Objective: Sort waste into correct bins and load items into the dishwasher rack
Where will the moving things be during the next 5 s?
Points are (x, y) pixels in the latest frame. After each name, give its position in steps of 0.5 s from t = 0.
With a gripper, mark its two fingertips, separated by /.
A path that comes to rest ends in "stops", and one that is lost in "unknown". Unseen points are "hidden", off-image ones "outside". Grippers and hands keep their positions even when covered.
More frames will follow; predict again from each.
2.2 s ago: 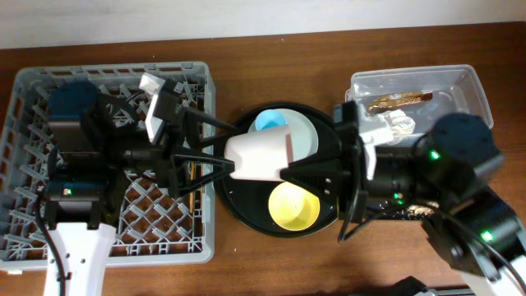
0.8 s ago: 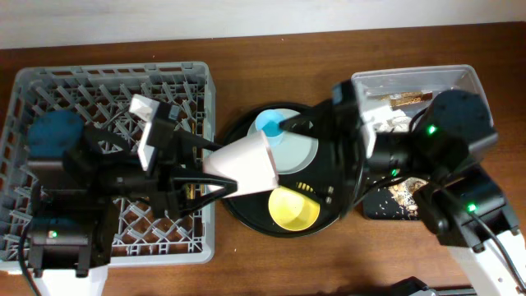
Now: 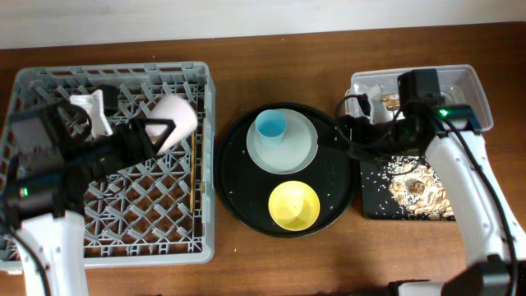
pink cup: (173, 121) (155, 116) (163, 129) (163, 129) (163, 129) (163, 129) (163, 129) (163, 129) (163, 129) (163, 129) hidden
robot's left gripper: (154, 131)/(170, 124) (140, 119)/(163, 113) (135, 121)/(173, 112) (98, 93)/(147, 84) stops
robot's right gripper: (320, 141)/(348, 152) (317, 146)/(344, 159) (317, 146)/(344, 159) (318, 148)/(346, 161) (269, 149)/(300, 138) (247, 141)/(261, 130) (259, 140)/(264, 136) (284, 117)/(284, 117) (270, 157)/(284, 146) (275, 164)/(279, 161) (292, 120)/(292, 120)

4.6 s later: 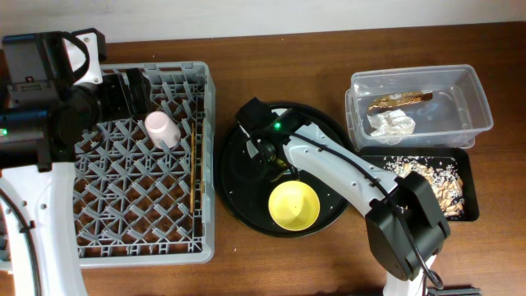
light blue cup: hidden hidden (310, 138) (307, 147) (303, 158) (305, 161) (305, 162) (296, 161) (300, 183) (308, 194) (257, 176)
robot's left gripper: (98, 93)/(148, 84) (98, 93)/(148, 84) (192, 121)/(214, 138) (251, 141)/(264, 180) (288, 152)/(292, 201) (295, 158)/(298, 208) (298, 173)/(300, 193) (284, 159)/(287, 181) (280, 182)/(285, 203) (292, 187)/(300, 207) (261, 158)/(275, 172)
robot's right gripper: (277, 164)/(279, 163) (326, 118)/(326, 118) (334, 138)/(334, 138) (322, 161)/(322, 161) (329, 172)/(329, 172) (331, 170)/(331, 170) (333, 175)/(331, 168) (330, 182)/(330, 175) (328, 144)/(329, 139) (317, 164)/(320, 159) (311, 176)/(321, 167)

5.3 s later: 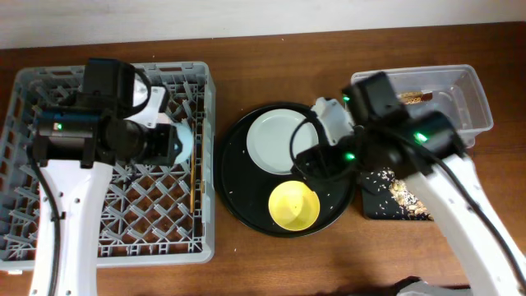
light blue cup: (175, 143) (152, 176) (153, 158) (149, 169) hidden hidden (153, 164) (153, 166) hidden (151, 165) (151, 165)
robot's left gripper: (152, 147)/(176, 148) (137, 179)/(160, 176) (136, 165)/(161, 161) (125, 172)/(169, 164) (128, 173)/(167, 164) (134, 170)/(165, 163) (145, 158)/(145, 158) (155, 144)/(164, 141) (168, 185)/(208, 176) (268, 183)/(306, 196) (313, 213)/(324, 219)
robot's right gripper: (293, 174)/(328, 155) (289, 175)/(324, 158) (289, 175)/(325, 159) (289, 176)/(325, 160) (290, 179)/(325, 163) (289, 177)/(324, 161) (289, 177)/(324, 161) (289, 177)/(324, 161) (290, 159)/(327, 146) (401, 106)/(440, 122) (401, 106)/(440, 122)

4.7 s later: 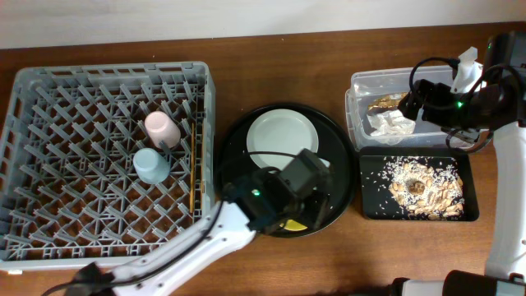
yellow bowl: (294, 206) (292, 205) (286, 204) (268, 193) (223, 125) (187, 74) (187, 88) (187, 95) (187, 96) hidden (172, 96)
robot's left gripper: (307, 199)/(325, 207) (311, 213)/(318, 217) (299, 221)/(305, 224) (295, 219)/(295, 219) (222, 44)/(222, 44) (182, 61)/(182, 61) (173, 81)/(171, 67) (169, 63)/(181, 56) (185, 99)/(185, 99) (231, 84)/(251, 86) (321, 146)/(336, 154)

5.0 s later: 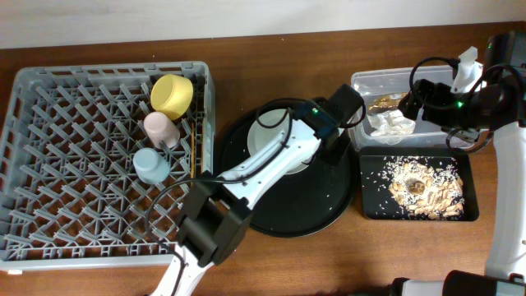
yellow bowl: (172, 96) (172, 96) (172, 96) (172, 96) (172, 96) (170, 96) (168, 96) (165, 93) (162, 89) stops
pale grey plate: (283, 141) (274, 127) (265, 112) (216, 111) (178, 111) (181, 116) (181, 119) (180, 119) (180, 117) (188, 116) (199, 115)
robot's left gripper: (321, 146)/(336, 154) (315, 156)/(317, 156) (306, 120)/(306, 120) (204, 69)/(204, 69) (161, 96)/(161, 96) (179, 99)/(179, 99) (171, 101)/(171, 101) (167, 105)/(167, 105) (173, 93)/(173, 93) (171, 101)/(173, 82) (155, 75)/(163, 71)

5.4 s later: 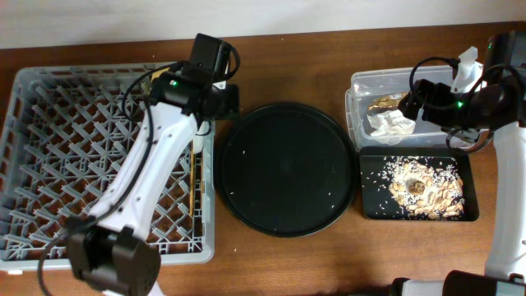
pale grey plate: (199, 115) (176, 119) stops
robot's left gripper: (221, 104)/(221, 104) (166, 97)/(178, 94) (123, 108)/(176, 98) (123, 141)/(177, 132) (123, 141)/(177, 132) (123, 141)/(177, 132) (123, 141)/(176, 132) (83, 193)/(135, 177) (101, 183)/(142, 176) (128, 193)/(171, 188) (129, 193)/(173, 188)
robot's right gripper: (401, 105)/(440, 122) (401, 105)/(440, 122) (393, 106)/(433, 121) (400, 179)/(460, 157) (359, 176)/(403, 164) (363, 180)/(405, 174) stops

